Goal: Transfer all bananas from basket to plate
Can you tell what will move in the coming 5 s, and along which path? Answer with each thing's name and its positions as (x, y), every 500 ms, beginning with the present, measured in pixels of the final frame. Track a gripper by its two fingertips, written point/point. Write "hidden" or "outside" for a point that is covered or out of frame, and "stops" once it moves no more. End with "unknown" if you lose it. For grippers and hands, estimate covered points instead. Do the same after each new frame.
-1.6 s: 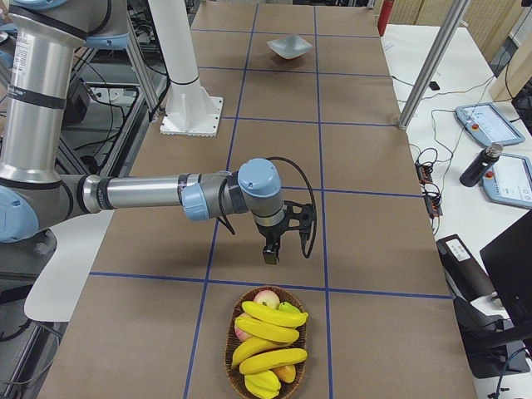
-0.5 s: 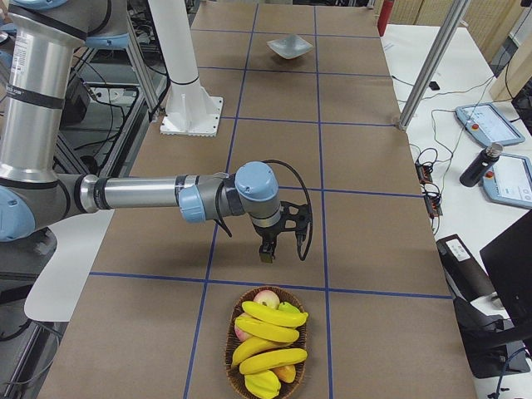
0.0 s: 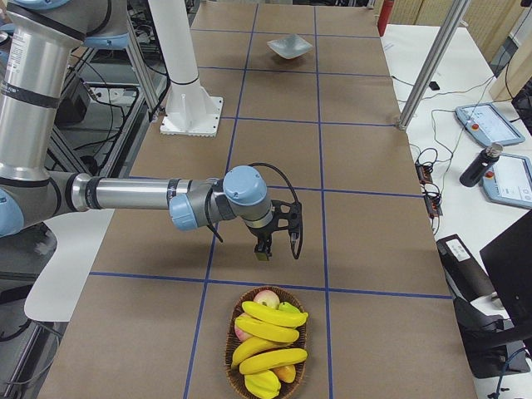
yellow banana: (274, 315) (274, 315) (274, 315) (274, 315) (274, 315) (274, 315) (275, 315) (276, 313) (277, 311) (284, 299) (296, 261)
robot's right gripper: (273, 225)/(269, 254) (269, 246)/(267, 274) (263, 271)/(261, 300) (263, 285)/(260, 311) (270, 287)/(267, 313) (276, 296)/(272, 320) (273, 302)/(270, 325) (273, 307)/(270, 323) (273, 307)/(272, 319) (281, 295)/(281, 307) (289, 259)/(289, 271)

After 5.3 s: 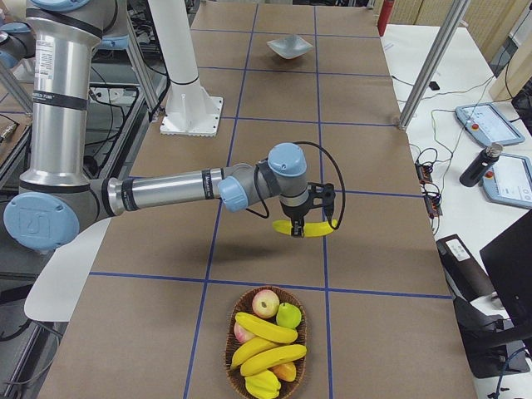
yellow banana: (305, 229) (316, 173) (311, 135) (304, 98) (306, 89) (308, 79) (309, 71) (306, 66) (302, 63) (299, 60) (297, 60)
robot's left gripper: outside (313, 13)/(313, 18) (312, 35)/(310, 40) (302, 54)/(299, 57) (296, 60)/(293, 61) (293, 58)/(290, 59) (289, 54)/(285, 54) (289, 58)/(284, 57) (288, 60)/(282, 59) (284, 63)/(278, 62) (281, 65)/(276, 64)
robot's right gripper: (300, 225)/(300, 237) (315, 168)/(314, 178) (306, 120)/(304, 128) (299, 95)/(298, 103) (297, 82)/(295, 90) (299, 70)/(298, 79) (300, 69)/(299, 78) (297, 64)/(297, 73) (294, 60)/(294, 70) stops

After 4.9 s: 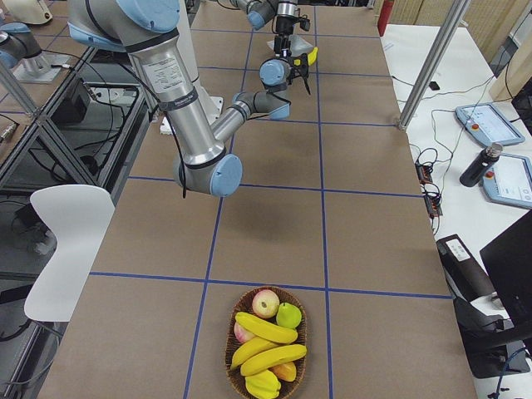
yellow banana: (297, 60) (296, 60) (295, 59) (293, 59) (294, 49) (295, 39) (296, 41) (297, 42) (297, 42) (294, 46) (292, 48)
robot's left gripper: (282, 65)/(276, 64) (280, 66)/(277, 65) (280, 66)/(277, 66) (279, 65)/(277, 65) (280, 50)/(280, 51) (282, 41)/(283, 43) (283, 37)/(284, 41) (285, 42)/(286, 46) (285, 42)/(285, 46) (285, 39)/(285, 47) (284, 36)/(284, 45)
robot's right gripper: (291, 60)/(292, 70) (289, 60)/(290, 70) (288, 57)/(289, 71) (288, 59)/(291, 81) (295, 93)/(296, 114) (302, 109)/(302, 130) (304, 117)/(303, 139) stops

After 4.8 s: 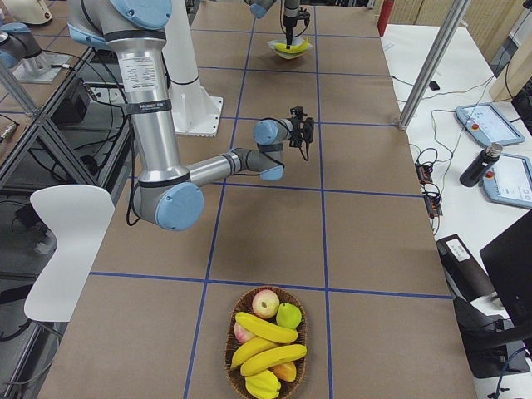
robot's right gripper: (305, 116)/(304, 137) (305, 130)/(304, 152) (311, 173)/(310, 198) (300, 229)/(299, 258) (265, 290)/(263, 321) (261, 306)/(260, 337) (261, 303)/(259, 332) (253, 310)/(249, 337) (253, 307)/(249, 333) (252, 312)/(249, 334) (256, 311)/(255, 325)

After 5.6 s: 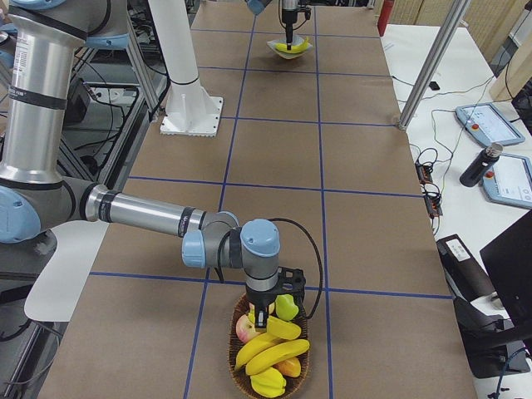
yellow banana: (275, 326) (283, 318) (292, 308) (317, 275) (326, 219) (336, 163) (330, 140) (322, 124) (318, 105) (312, 90) (304, 80)
robot's left gripper: (286, 42)/(287, 49) (286, 42)/(287, 49) (287, 43)/(287, 49) (289, 44)/(289, 50) (295, 49)/(298, 55) (303, 54)/(307, 59) (304, 56)/(309, 61) (303, 55)/(309, 59) (302, 57)/(310, 58) (303, 59)/(312, 59) (305, 66)/(316, 63)
robot's right gripper: (263, 315)/(262, 330) (264, 316)/(263, 331) (278, 298)/(277, 313) (302, 263)/(300, 277) (327, 203)/(323, 217) (328, 146)/(323, 157) (314, 125)/(310, 135) (312, 118)/(307, 128) (307, 93)/(302, 102) (299, 77)/(293, 86) (289, 67)/(283, 76)

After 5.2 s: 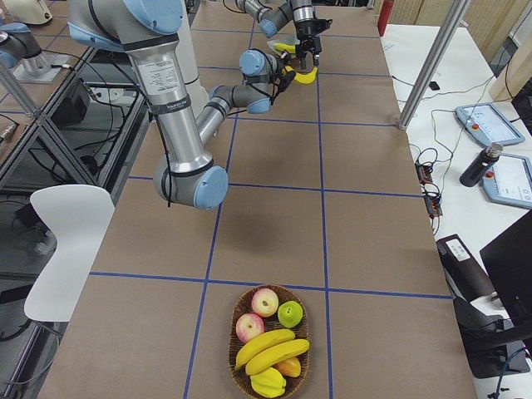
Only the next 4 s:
yellow banana: (301, 76) (300, 75) (300, 73) (299, 72) (299, 64) (299, 55) (298, 44) (296, 34) (294, 31)
robot's left gripper: (303, 69)/(315, 66) (296, 75)/(307, 73) (297, 77)/(303, 76) (298, 77)/(302, 77) (297, 75)/(301, 75) (299, 60)/(302, 61) (300, 46)/(301, 48) (297, 33)/(296, 35) (292, 29)/(292, 32)
robot's right gripper: (288, 64)/(282, 73) (289, 61)/(283, 70) (288, 60)/(282, 69) (287, 54)/(279, 67) (285, 53)/(273, 72) (290, 83)/(279, 103) (298, 110)/(288, 130) (301, 121)/(291, 141) (302, 124)/(292, 144)

